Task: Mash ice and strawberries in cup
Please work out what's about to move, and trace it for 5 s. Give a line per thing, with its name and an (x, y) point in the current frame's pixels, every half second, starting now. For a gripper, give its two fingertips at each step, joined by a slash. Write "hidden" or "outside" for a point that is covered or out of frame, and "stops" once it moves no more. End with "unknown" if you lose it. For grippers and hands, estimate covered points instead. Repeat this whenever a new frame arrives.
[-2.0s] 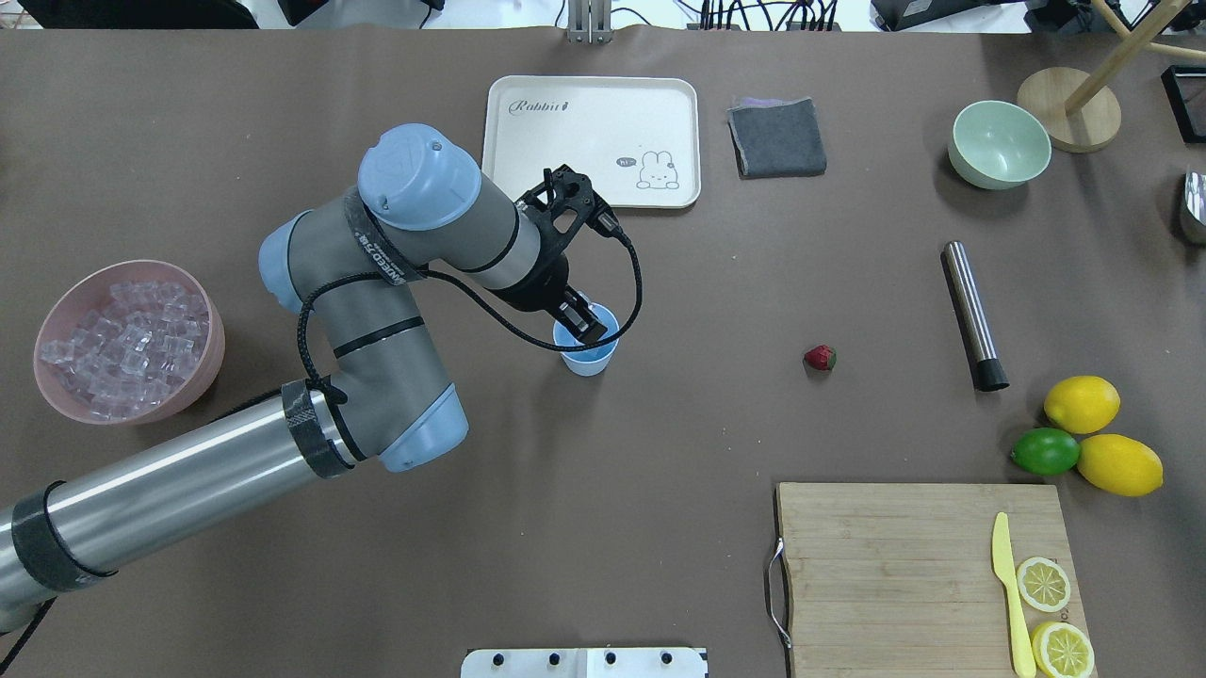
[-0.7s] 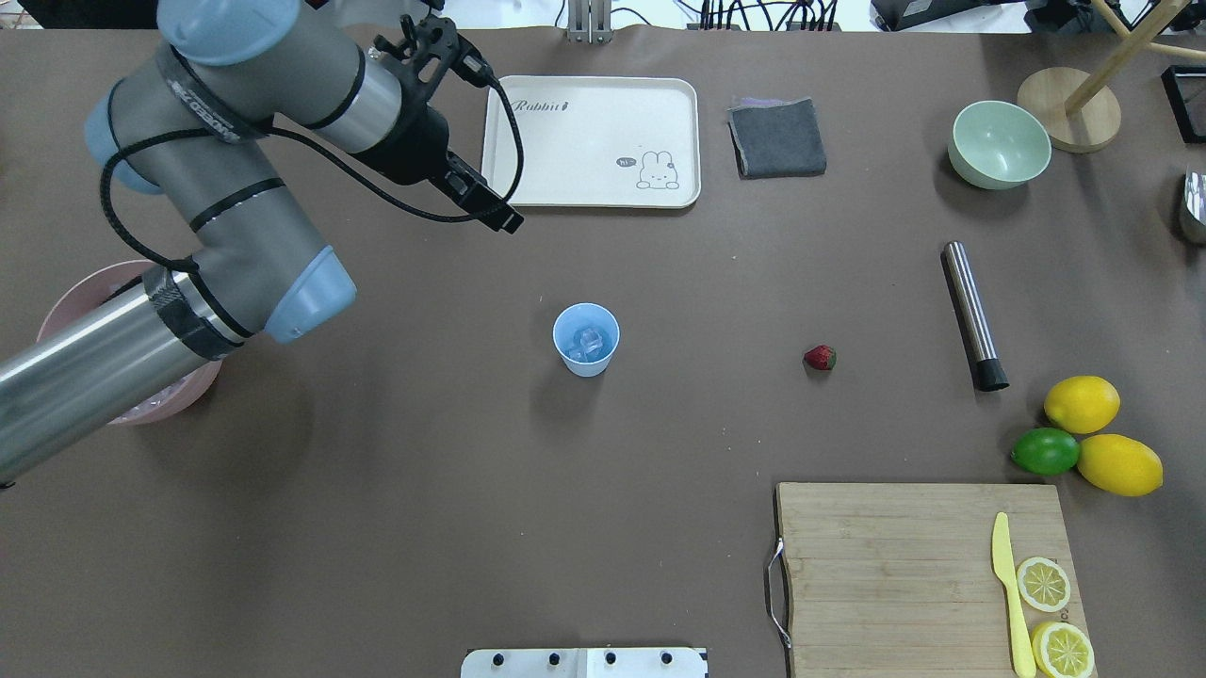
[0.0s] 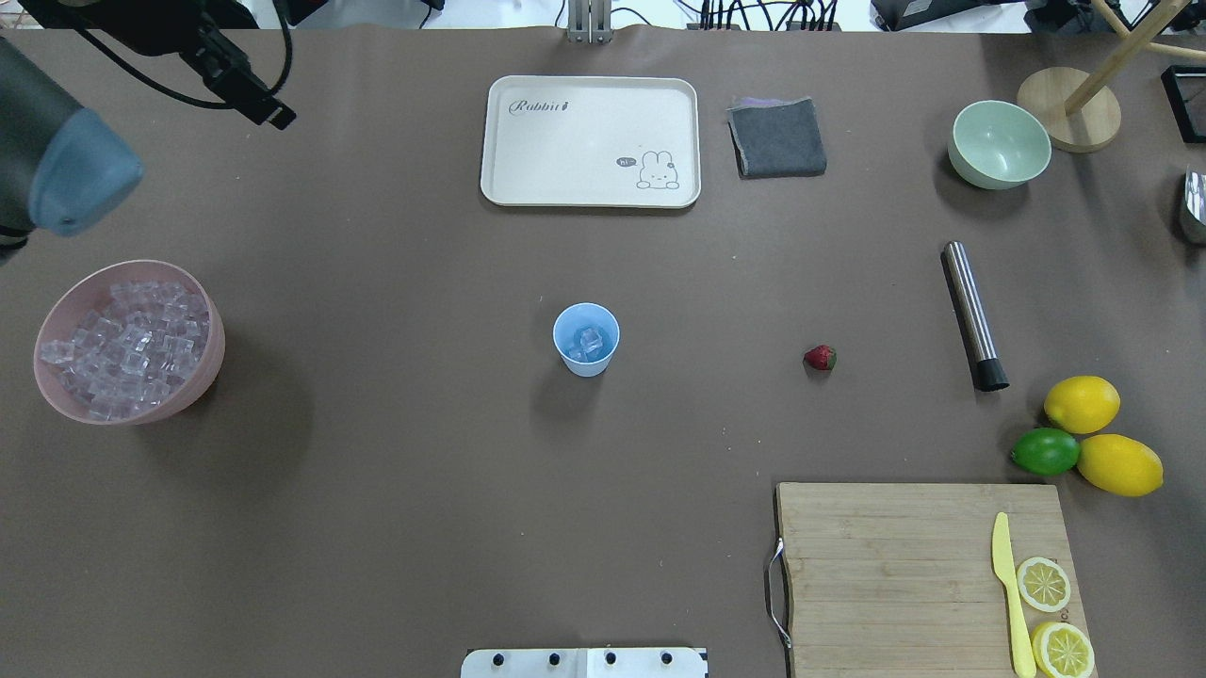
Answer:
robot's left gripper: (240, 68)/(285, 122) (45, 35)/(100, 90) outside outside outside outside outside outside outside stops
robot's right gripper: outside (1172, 178)/outside (1005, 188)/(1081, 188) (888, 238)/(961, 238) (828, 302)/(900, 303) (806, 338)/(877, 340) (793, 357)/(863, 359) (796, 362)/(860, 363) (791, 359)/(851, 359) (792, 360)/(844, 360) (800, 355)/(829, 356)

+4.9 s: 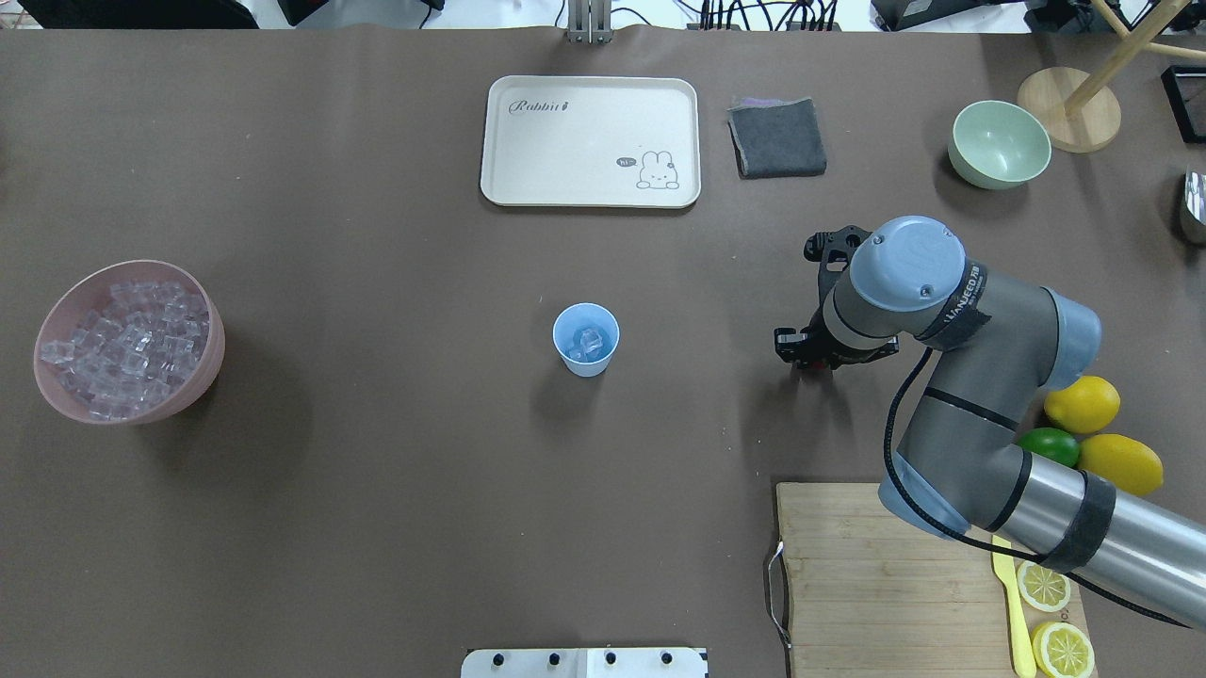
red strawberry: (820, 358) (816, 314) hidden hidden (622, 305) (607, 317) (586, 330) (581, 330) (581, 330) (583, 332) (583, 352)
robot's right gripper: (800, 359)/(829, 359) (804, 312)/(834, 313) (756, 247)/(786, 248) (673, 252)/(705, 250) (615, 306)/(645, 300) (589, 330)/(618, 323) (568, 339)/(597, 331) (564, 338)/(594, 329) (569, 333)/(597, 323) (557, 330)/(614, 309) (575, 295)/(644, 272)

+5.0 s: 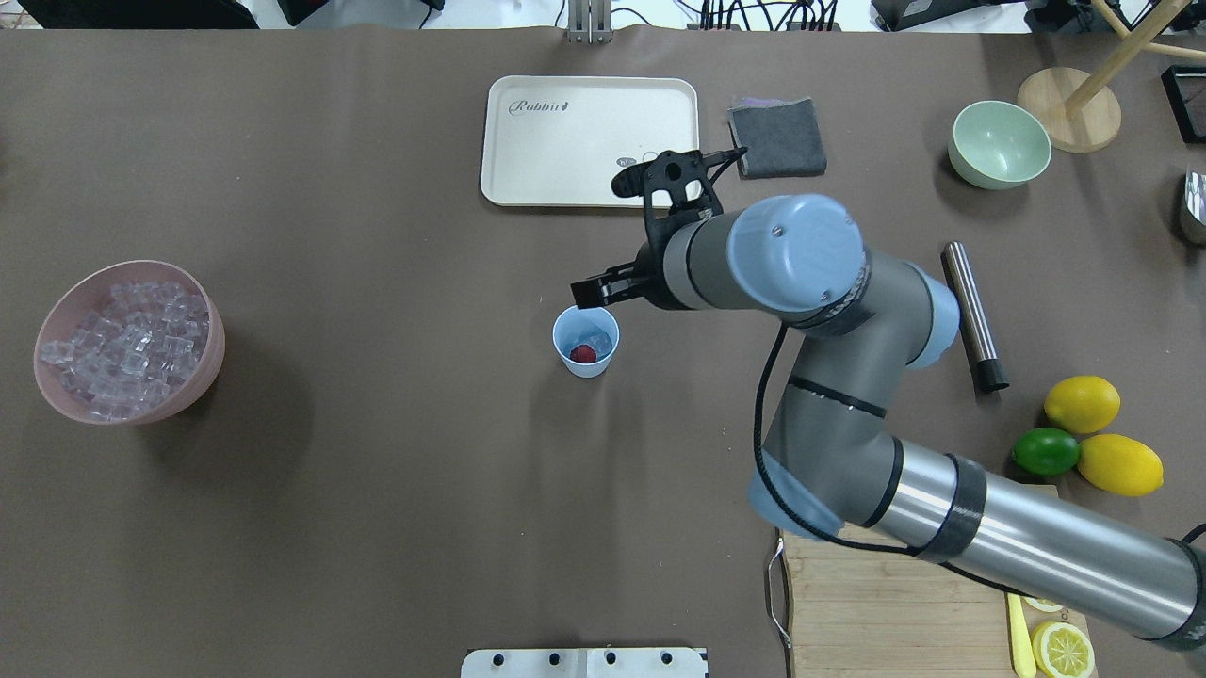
steel muddler with black tip: (974, 315) hidden (974, 315) (974, 315) (974, 315) (974, 315) (974, 315) (974, 315) (977, 291) (981, 259) (982, 217)
robot's right gripper: (584, 288)/(652, 266) (709, 236)/(775, 224) (837, 236)/(903, 232) (913, 236)/(979, 238) (945, 251)/(1012, 253) (936, 255)/(1002, 254) (933, 260)/(988, 259) (935, 269)/(984, 268) (947, 271)/(967, 270) (953, 248)/(973, 248) (963, 166)/(984, 165)

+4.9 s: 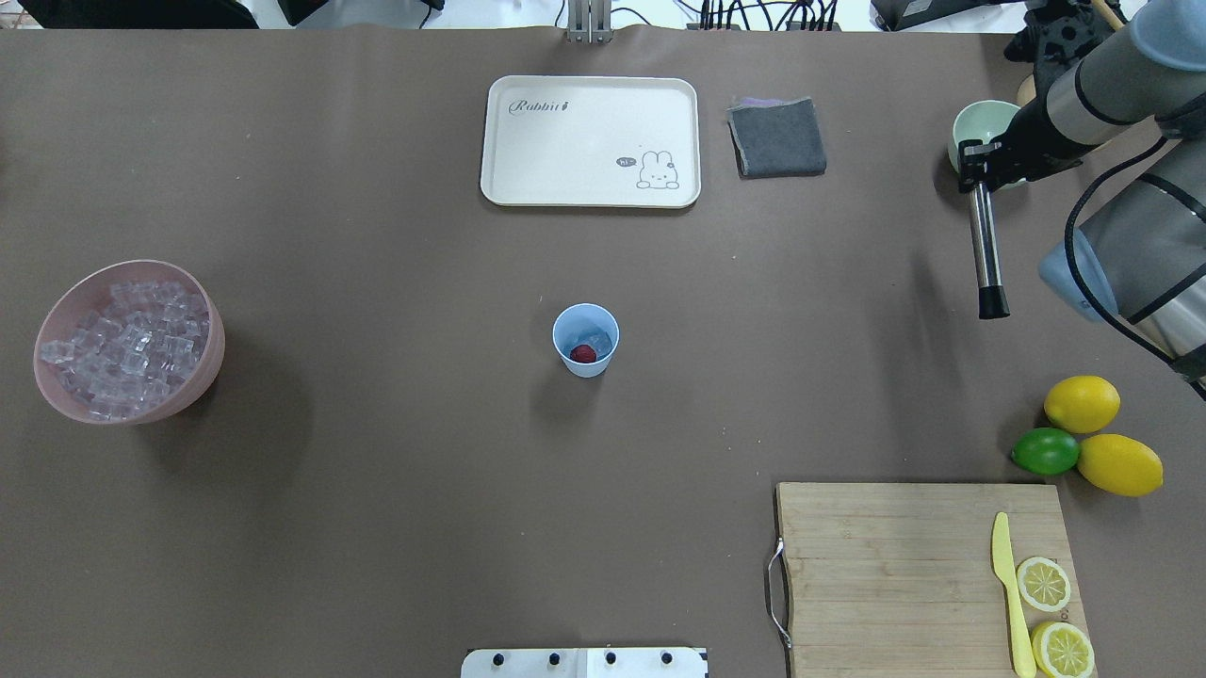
steel muddler with black tip: (984, 232) (974, 150) (860, 114) (746, 93) (704, 106) (689, 123) (670, 149) (651, 175) (633, 202) (621, 228) (614, 247)
robot's right gripper: (962, 183)/(983, 182) (958, 60)/(981, 61) outside (746, 3)/(773, 5) (709, 25)/(737, 27) (695, 75)/(723, 78) (686, 113)/(714, 115) (642, 119)/(670, 121) (618, 153)/(646, 154) (600, 197)/(628, 197) (592, 233)/(619, 233)

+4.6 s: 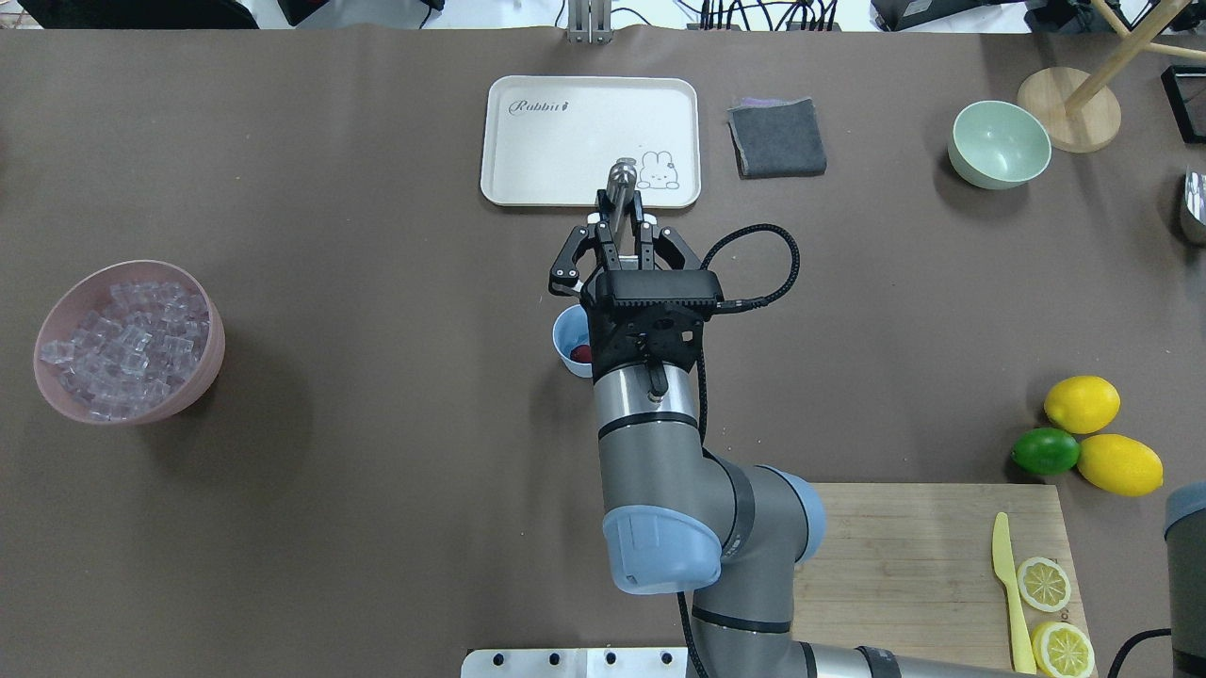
steel muddler with black tip: (618, 235) (613, 251) (607, 266) (602, 281) (599, 291) (597, 295) (597, 286) (596, 277) (596, 269) stops
robot's right gripper: (597, 208)/(624, 208) (590, 238)/(618, 238) (588, 238)/(616, 238) (587, 240)/(614, 240) (586, 250)/(613, 249) (581, 263)/(607, 262) (579, 265)/(605, 264) (577, 239)/(604, 238) (584, 211)/(612, 210) stops

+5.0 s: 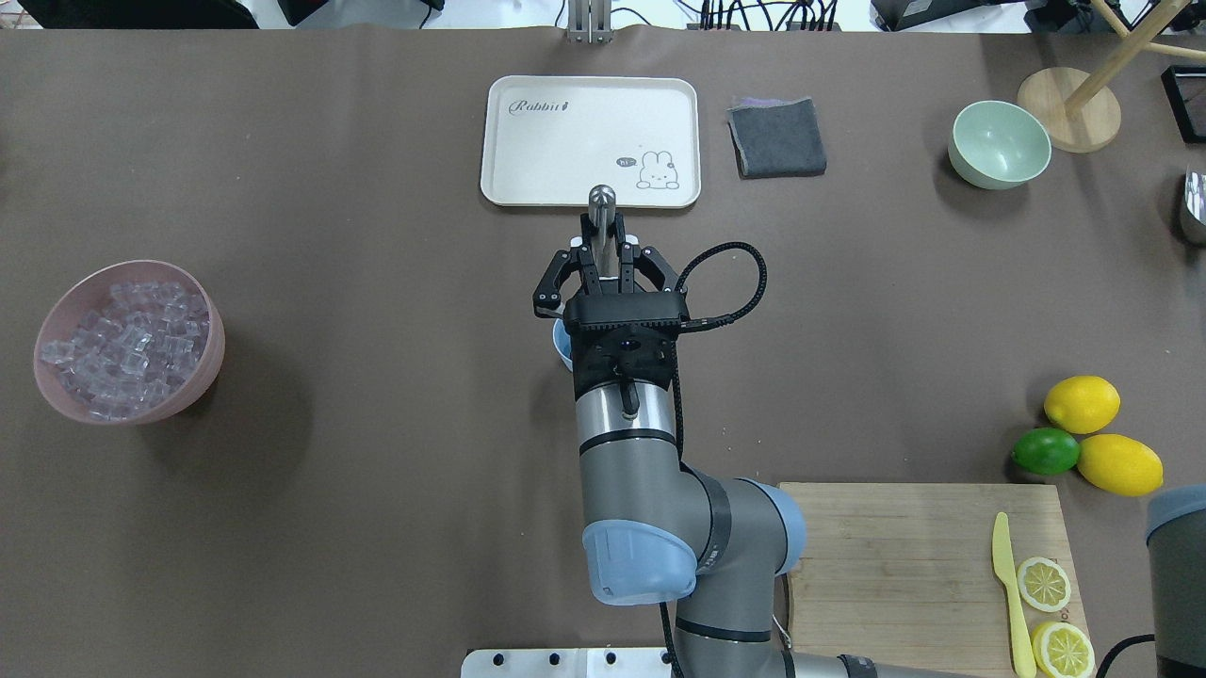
steel muddler with black tip: (599, 260) (595, 268) (591, 277) (610, 257) (636, 229) (662, 201) (749, 192) (857, 192) (947, 206) (982, 253) (977, 288)
robot's right gripper: (585, 215)/(612, 214) (578, 226)/(604, 224) (576, 233)/(601, 232) (574, 231)/(599, 230) (600, 197)/(627, 195) (653, 146)/(681, 143) (738, 130)/(761, 129) (851, 127)/(871, 130) (950, 154)/(969, 158) (966, 204)/(984, 207) (960, 241)/(977, 243)

